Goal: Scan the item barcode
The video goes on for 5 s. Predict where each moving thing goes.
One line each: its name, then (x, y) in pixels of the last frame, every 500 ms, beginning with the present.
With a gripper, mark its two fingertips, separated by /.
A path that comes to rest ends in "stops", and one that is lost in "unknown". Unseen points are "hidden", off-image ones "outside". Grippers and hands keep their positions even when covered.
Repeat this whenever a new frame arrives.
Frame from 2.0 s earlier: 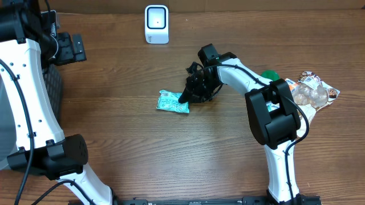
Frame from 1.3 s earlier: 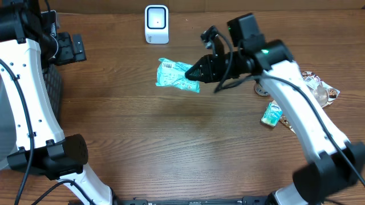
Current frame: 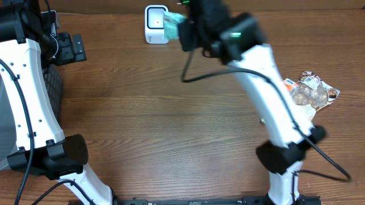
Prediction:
teal wipes packet: (181, 27) hidden (164, 9) hidden hidden (231, 50) (250, 80) (254, 98) stops
small teal tissue pack: (272, 114) (272, 114) (272, 114) (272, 114) (272, 114) (272, 114) (272, 114) (276, 119) stops
robot's right gripper: (189, 29)/(189, 29) (173, 7)/(173, 7) (168, 8)/(168, 8) (170, 7)/(170, 7) (177, 5)/(177, 5) (236, 50)/(236, 50) (256, 80)/(256, 80) (258, 85)/(274, 92) (239, 71)/(266, 74) (247, 95)/(286, 91) (248, 82)/(288, 74)

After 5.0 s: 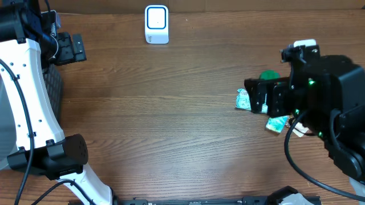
robot's left gripper: (50, 66)/(84, 57) (50, 66)/(84, 57) (50, 66)/(84, 57) (50, 66)/(84, 57) (50, 66)/(84, 57) (50, 66)/(84, 57) (50, 66)/(84, 57) (62, 71)/(101, 67) (59, 110)/(101, 107) (72, 90)/(111, 91) (88, 108)/(124, 111)
robot's right gripper: (248, 82)/(288, 74) (268, 80)/(306, 74) (255, 107)/(287, 101) (250, 118)/(279, 112) stops

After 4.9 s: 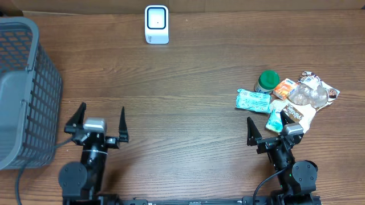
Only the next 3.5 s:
robot's left gripper: (86, 104)/(122, 108) (93, 113)/(127, 117) (99, 118)/(131, 123) stops

